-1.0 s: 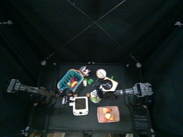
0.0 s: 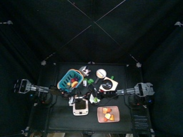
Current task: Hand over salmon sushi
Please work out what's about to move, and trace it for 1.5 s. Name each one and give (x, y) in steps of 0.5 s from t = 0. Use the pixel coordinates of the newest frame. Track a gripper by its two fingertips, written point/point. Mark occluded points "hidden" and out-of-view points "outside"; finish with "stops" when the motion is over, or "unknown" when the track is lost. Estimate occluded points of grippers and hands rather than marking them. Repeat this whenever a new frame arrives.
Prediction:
robot's left gripper: (83, 95)/(82, 102) (85, 95)/(84, 101) stops

